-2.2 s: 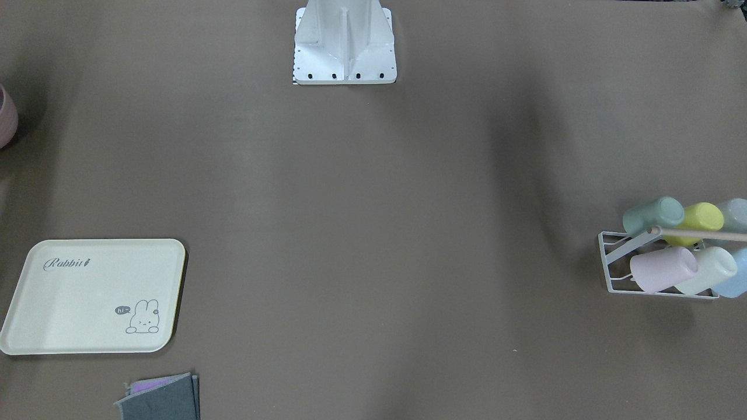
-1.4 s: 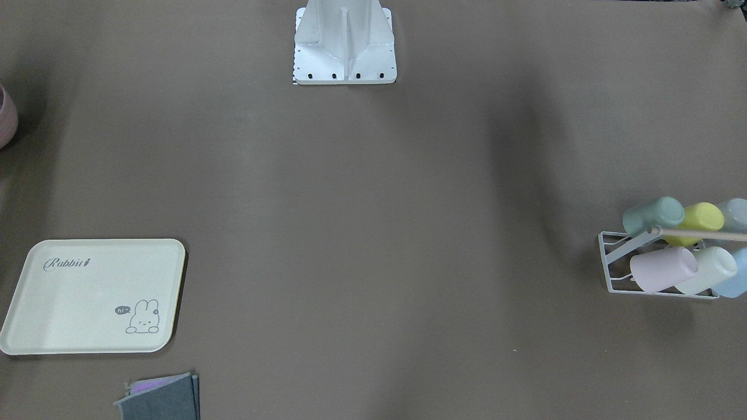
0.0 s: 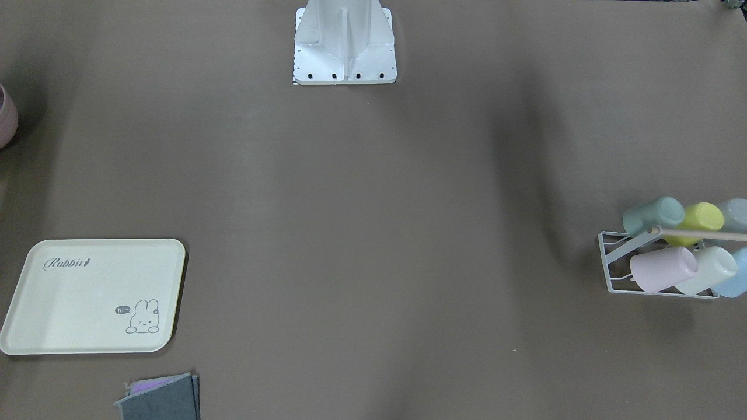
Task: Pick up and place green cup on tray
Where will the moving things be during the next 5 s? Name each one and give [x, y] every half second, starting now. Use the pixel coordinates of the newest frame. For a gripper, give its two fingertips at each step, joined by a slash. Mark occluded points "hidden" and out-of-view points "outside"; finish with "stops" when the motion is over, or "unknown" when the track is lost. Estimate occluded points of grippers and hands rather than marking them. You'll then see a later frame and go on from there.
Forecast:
robot's left gripper: outside outside outside outside outside outside outside outside outside [724, 192]/[706, 176] [676, 191]/[680, 176]
robot's right gripper: outside outside outside outside outside outside [17, 267]/outside [29, 274]/outside [35, 274]/outside [36, 278]/[6, 280] [35, 279]/[13, 281]

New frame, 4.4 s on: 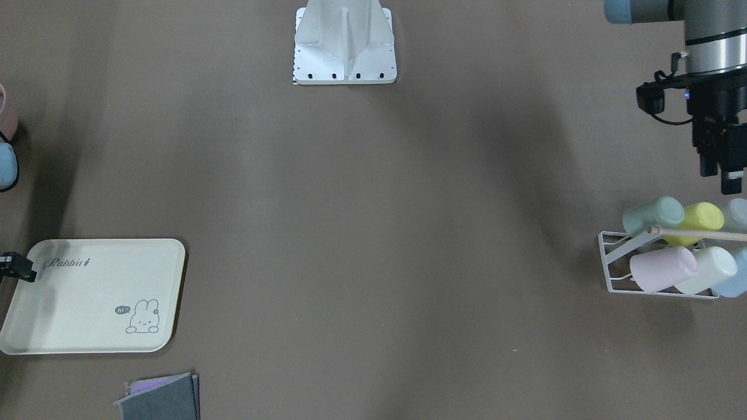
white rabbit tray: [96, 295] [96, 295] [96, 295] [97, 295] [115, 291] [143, 285] [182, 277] [282, 260] [339, 251] [348, 251] [348, 250]
robot's left gripper: [734, 192]/[713, 175] [679, 191]/[681, 176] [661, 187]/[679, 171] [643, 185]/[674, 169] [623, 191]/[658, 175] [621, 196]/[657, 181] [622, 201]/[657, 185] [623, 206]/[658, 191] [626, 208]/[662, 193] [617, 212]/[654, 198] [617, 213]/[654, 200]
robot's right gripper: [36, 278]/[5, 280] [35, 279]/[11, 281] [31, 280]/[20, 281] [28, 282]/[25, 282] [16, 276]/[13, 277] [5, 265]/[3, 265] [101, 263]/[98, 263] [226, 239]/[224, 240] [266, 235]/[264, 236] [274, 233]/[272, 234] [275, 232]/[272, 233]

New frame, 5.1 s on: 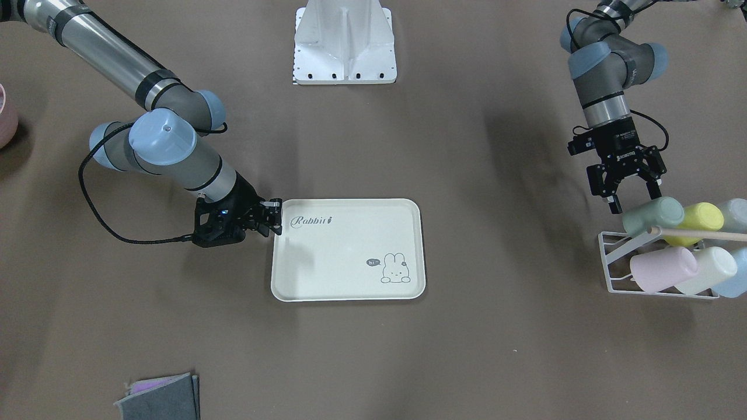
robot's left gripper: [619, 212]/[656, 199] [630, 212]/[666, 199] [626, 214]/[664, 202] [620, 216]/[658, 205] [626, 217]/[664, 207] [629, 218]/[667, 208] [629, 220]/[667, 210] [627, 222]/[665, 212] [624, 224]/[663, 214] stops
robot's right gripper: [275, 232]/[269, 233] [275, 237]/[239, 243] [211, 235]/[166, 239] [121, 199]/[64, 208] outside outside outside outside outside stops

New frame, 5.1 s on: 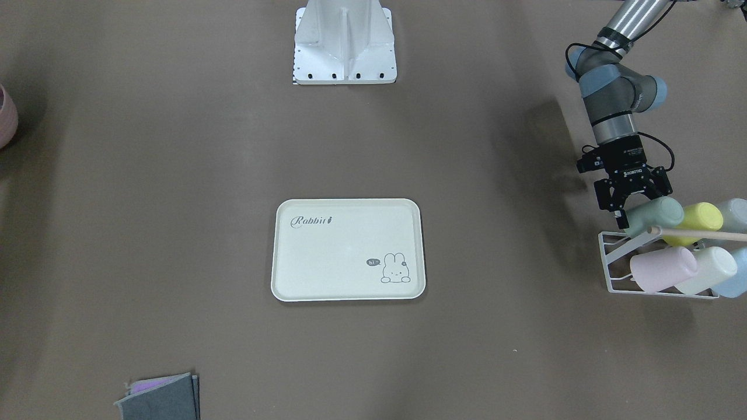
green cup: [652, 217] [653, 217] [654, 217] [655, 217] [656, 217] [657, 216] [658, 215] [659, 213] [661, 209] [665, 200] [670, 190]
robot's left gripper: [625, 228]/[661, 219] [629, 225]/[666, 217] [631, 225]/[668, 216] [631, 226]/[668, 217] [631, 228]/[667, 219] [633, 229]/[666, 221] [634, 228]/[666, 220] [638, 224]/[671, 217] [638, 219]/[673, 213] [642, 210]/[678, 204] [647, 201]/[685, 195]

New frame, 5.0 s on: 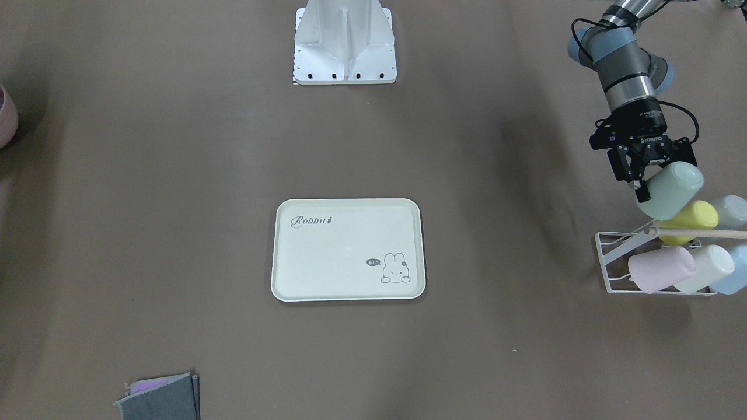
green cup: [670, 190] [642, 192] [600, 198] [558, 203] [490, 208] [409, 211] [352, 215] [350, 227] [353, 240] stops
robot's left gripper: [647, 201]/[685, 195] [639, 196]/[674, 194] [622, 197]/[643, 202] [576, 204]/[574, 213] [473, 207]/[455, 206] [410, 224]/[386, 212] [361, 226]/[333, 215] [352, 236]/[324, 226] [365, 248]/[336, 241] [373, 252]/[344, 246] [375, 252]/[345, 246]

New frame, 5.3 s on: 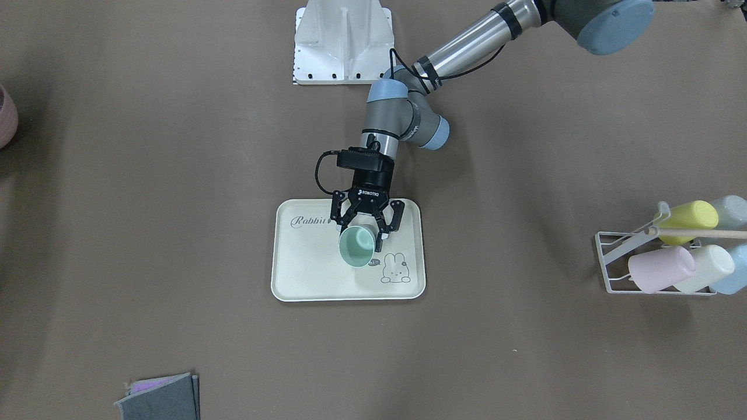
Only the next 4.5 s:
robot's left gripper: [376, 252]/[343, 245] [376, 251]/[343, 245] [377, 251]/[343, 244] [377, 250]/[342, 244] [376, 250]/[342, 243] [378, 249]/[342, 242] [370, 233]/[326, 223] [405, 246]/[355, 232] [569, 261]/[503, 251] outside/[713, 210]

